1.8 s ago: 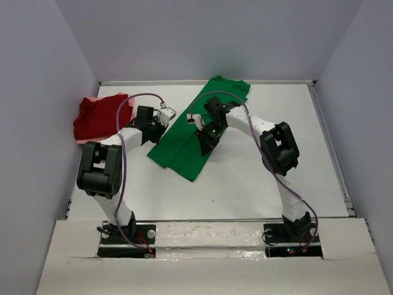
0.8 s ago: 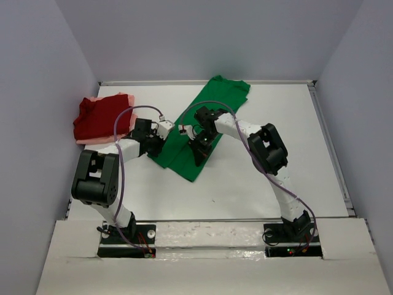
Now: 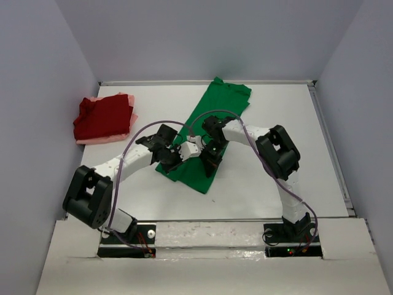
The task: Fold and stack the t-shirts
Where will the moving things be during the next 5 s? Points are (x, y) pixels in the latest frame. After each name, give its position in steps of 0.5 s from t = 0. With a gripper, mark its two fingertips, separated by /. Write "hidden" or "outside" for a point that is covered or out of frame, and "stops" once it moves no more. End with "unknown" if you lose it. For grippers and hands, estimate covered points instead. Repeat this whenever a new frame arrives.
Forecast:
green t-shirt: (207, 135) (209, 135) (216, 142) (223, 148) (229, 150) (229, 150) (229, 150) (229, 150) (229, 150) (228, 148) (225, 145)
robot's left gripper: (176, 169)/(176, 169) (179, 164)/(179, 164) (181, 151)/(181, 151) (182, 147)/(182, 147) (183, 145)/(183, 145) (185, 130)/(185, 130) (203, 117)/(203, 117) (215, 116)/(215, 116) (217, 108)/(217, 108) (215, 112)/(215, 112) (213, 109)/(213, 109)
robot's right gripper: (209, 175)/(209, 175) (214, 173)/(214, 173) (228, 181)/(228, 181) (248, 188)/(248, 188) (243, 167)/(243, 167) (258, 147)/(260, 145) (290, 153)/(290, 153) (291, 154)/(291, 154) (289, 155)/(289, 155) stops

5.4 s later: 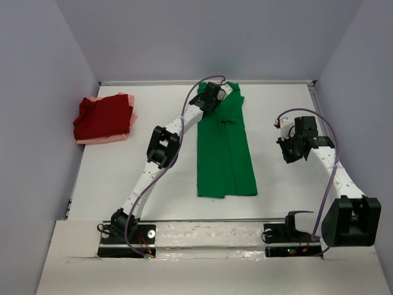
robot's left gripper: (207, 106)/(207, 106) (202, 103)/(202, 103) (201, 93)/(202, 93) (206, 132)/(206, 132) (205, 157)/(205, 157) (199, 166)/(201, 169) (198, 171)/(202, 175) (198, 180)/(203, 183) (195, 190)/(199, 192) (196, 188)/(200, 190) (201, 189)/(201, 189)
robot's right gripper: (285, 158)/(285, 158) (283, 159)/(283, 159) (281, 149)/(281, 149) (266, 145)/(266, 145) (248, 161)/(248, 161) (251, 175)/(252, 174) (255, 176)/(258, 174) (256, 176)/(260, 175) stops

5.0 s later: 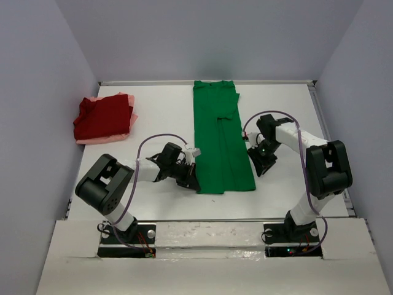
green t-shirt: (221, 140) (221, 140) (221, 140) (221, 140) (221, 140) (221, 139) (221, 136) (220, 131) (219, 125) (219, 123) (219, 120)
robot's left gripper: (201, 189)/(201, 189) (201, 190)/(201, 190) (201, 190)/(201, 190) (201, 189)/(201, 189) (201, 189)/(201, 189) (202, 186)/(202, 186) (206, 176)/(206, 176) (207, 165)/(207, 165) (202, 137)/(202, 137) (202, 140)/(202, 140) (202, 134)/(202, 134)
robot's right gripper: (258, 176)/(262, 174) (256, 181)/(261, 178) (256, 186)/(261, 183) (254, 191)/(258, 188) (254, 191)/(254, 191) (256, 187)/(256, 187) (255, 182)/(255, 182) (251, 172)/(251, 172) (248, 156)/(248, 156) (245, 144)/(245, 144) (246, 135)/(246, 135)

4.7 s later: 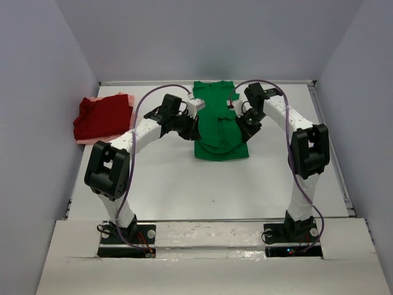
robot's left gripper: (202, 138)/(202, 138) (202, 133)/(202, 133) (201, 129)/(201, 129) (201, 126)/(201, 126) (200, 124)/(200, 124) (199, 123)/(201, 125) (186, 92)/(201, 102) (141, 106)/(160, 116) (114, 124)/(135, 131) stops
robot's right gripper: (245, 141)/(245, 141) (246, 133)/(246, 133) (245, 129)/(245, 129) (244, 124)/(244, 124) (244, 124)/(244, 124) (239, 126)/(248, 118) (241, 114)/(254, 103) (248, 116)/(248, 116) (226, 128)/(226, 128) (214, 133)/(214, 133) (216, 138)/(216, 138)

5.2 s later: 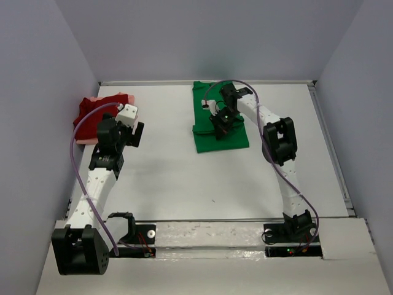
robot's right gripper: (217, 139)/(217, 139) (217, 135)/(217, 135) (216, 105)/(216, 105) (215, 110)/(215, 110) (210, 123)/(210, 123) (202, 125)/(202, 125) (201, 128)/(201, 128) (206, 115)/(206, 115) (214, 101)/(214, 101) (233, 108)/(240, 102) (243, 107)/(250, 101)

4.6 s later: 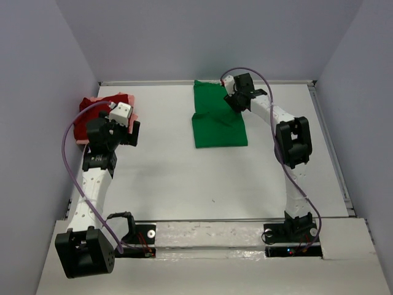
robot's left gripper: (116, 122)/(137, 129) (117, 123)/(137, 130) (116, 123)/(137, 130) (116, 123)/(137, 130) (116, 123)/(136, 130) (116, 123)/(137, 130) (116, 123)/(136, 130) (116, 123)/(136, 130) (117, 124)/(137, 131) (117, 124)/(137, 131) (140, 117)/(155, 125)
robot's right gripper: (237, 109)/(245, 102) (241, 108)/(248, 103) (237, 108)/(243, 104) (237, 113)/(241, 110) (238, 113)/(239, 113) (239, 113)/(239, 113) (241, 110)/(241, 110) (242, 107)/(242, 107) (243, 108)/(243, 108) (240, 114)/(251, 105) (254, 98)/(266, 89)

